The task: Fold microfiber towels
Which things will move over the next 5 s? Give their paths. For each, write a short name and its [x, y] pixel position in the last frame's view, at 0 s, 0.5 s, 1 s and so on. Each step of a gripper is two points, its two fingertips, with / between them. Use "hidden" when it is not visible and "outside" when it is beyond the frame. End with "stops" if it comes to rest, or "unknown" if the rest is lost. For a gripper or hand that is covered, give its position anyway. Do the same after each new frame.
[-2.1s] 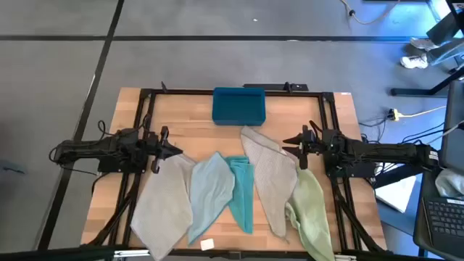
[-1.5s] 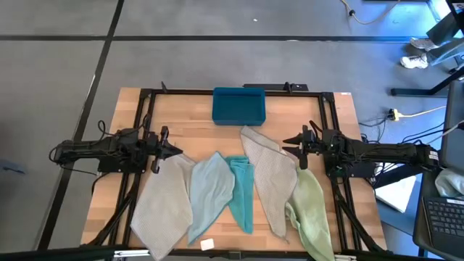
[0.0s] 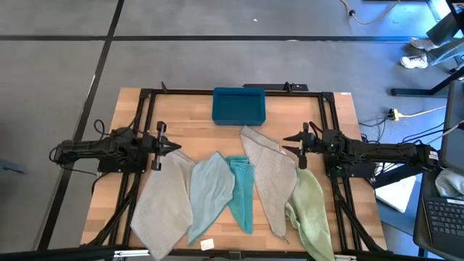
robot's left gripper: [182, 147]/[182, 147] [182, 149]/[182, 149] [182, 148]/[182, 148] [174, 141]/[174, 141] [173, 122]/[173, 122] [191, 115]/[192, 120] [213, 100]/[213, 107] [212, 106]/[211, 113] [209, 104]/[209, 111] [204, 101]/[204, 108] [197, 104]/[197, 111]
robot's right gripper: [282, 146]/[283, 139] [282, 146]/[283, 139] [282, 143]/[283, 137] [286, 134]/[286, 128] [286, 129]/[288, 123] [267, 126]/[270, 116] [252, 144]/[254, 133] [245, 164]/[246, 153] [244, 171]/[244, 160] [220, 172]/[217, 162] [216, 179]/[213, 174]

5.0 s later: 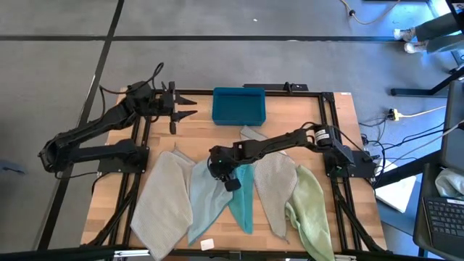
light blue towel: [210, 191] [210, 191] [209, 186] [207, 173] [216, 151] [235, 136] [258, 133] [272, 138] [283, 144] stops
teal towel: [241, 189] [241, 189] [239, 187] [234, 183] [228, 175] stops
robot's right gripper: [216, 179]/[213, 174] [210, 171]/[206, 158] [205, 162]/[204, 159] [210, 140]/[210, 140] [223, 131]/[223, 131] [255, 103]/[255, 103] [289, 106]/[289, 106] [297, 118]/[297, 117] [288, 117]/[295, 108] [240, 165]/[240, 155] [244, 167]/[243, 159]

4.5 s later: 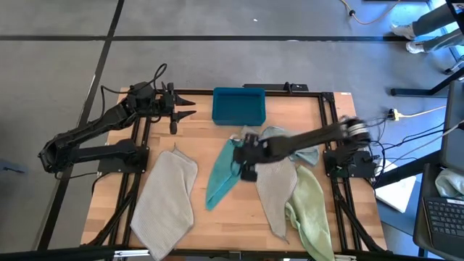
teal towel: [227, 172] [226, 175] [225, 178] [225, 180] [226, 183] [227, 185] [228, 188] stops
robot's left gripper: [195, 104]/[196, 111] [195, 104]/[196, 111] [195, 104]/[196, 111] [196, 105]/[196, 112] [196, 105]/[196, 112] [197, 110]/[197, 117] [198, 117]/[197, 124] stops
robot's right gripper: [240, 165]/[240, 155] [244, 167]/[243, 159] [241, 174]/[239, 167] [239, 192]/[237, 184] [247, 183]/[246, 176] [249, 205]/[249, 197] [250, 218]/[250, 210] [242, 205]/[241, 198] [246, 204]/[244, 196] [246, 202]/[244, 195] [247, 200]/[246, 195]

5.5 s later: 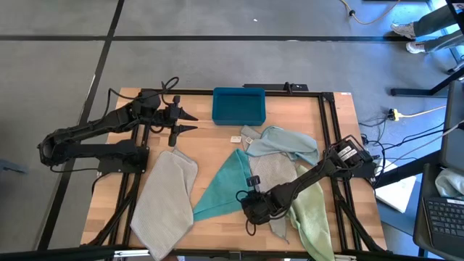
teal towel: [228, 189] [228, 189] [228, 189] [228, 189] [228, 189] [228, 189] [228, 189] [227, 188] [225, 185] [222, 182] [221, 180]
robot's left gripper: [198, 121]/[197, 127] [198, 121]/[197, 127] [198, 121]/[197, 127] [198, 121]/[197, 127] [198, 121]/[197, 127] [198, 121]/[197, 127] [198, 121]/[197, 127] [198, 121]/[197, 127] [188, 118]/[188, 125] [184, 117]/[184, 124] [184, 117]/[184, 124]
robot's right gripper: [247, 197]/[247, 197] [245, 199]/[245, 198] [245, 200]/[245, 198] [245, 200]/[245, 198] [248, 201]/[247, 197] [251, 200]/[250, 196] [248, 199]/[248, 196] [244, 195]/[244, 195] [220, 158]/[220, 158] [206, 147]/[206, 146] [200, 143]/[200, 142]

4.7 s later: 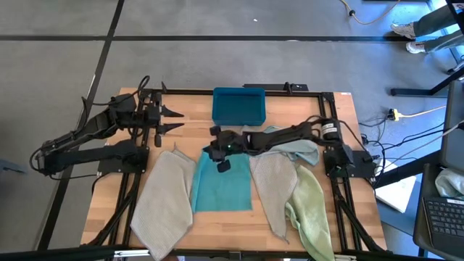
robot's left gripper: [184, 117]/[184, 124] [184, 117]/[184, 124] [184, 117]/[184, 124] [194, 130]/[193, 136] [193, 150]/[193, 155] [174, 171]/[176, 176] [170, 160]/[170, 167] [180, 153]/[177, 162] [175, 153]/[173, 164] [158, 159]/[158, 159] [161, 160]/[161, 160]
robot's right gripper: [203, 150]/[203, 149] [200, 145]/[200, 141] [201, 147]/[202, 136] [230, 179]/[230, 169] [248, 180]/[248, 173] [253, 170]/[254, 165] [254, 167]/[255, 162] [254, 167]/[255, 162] [254, 168]/[255, 162] [256, 168]/[257, 162] [259, 166]/[260, 160]

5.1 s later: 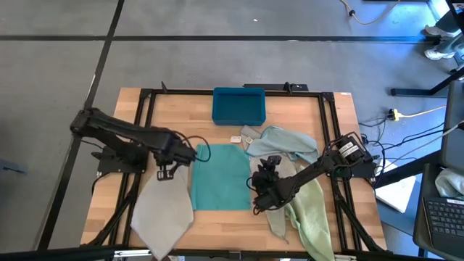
light grey towel: [164, 204] [181, 178] [234, 145] [260, 141] [276, 141] [279, 140] [281, 139] [280, 140] [279, 141] [279, 143] [278, 145]
robot's left gripper: [165, 159]/[165, 159] [186, 146]/[186, 146] [226, 124]/[226, 124] [269, 114]/[269, 114] [284, 117]/[284, 117] [293, 116]/[293, 116] [294, 111]/[294, 111] [292, 110]/[292, 114] [291, 104]/[292, 111] [289, 114]/[289, 122] [279, 123]/[277, 130]
robot's right gripper: [259, 164]/[261, 159] [262, 159]/[265, 154] [268, 157]/[273, 151] [273, 163]/[278, 157] [277, 163]/[283, 157] [277, 164]/[282, 157] [278, 165]/[283, 158] [277, 164]/[282, 158] [273, 163]/[279, 157] [266, 144]/[274, 138] [286, 134]/[296, 128]

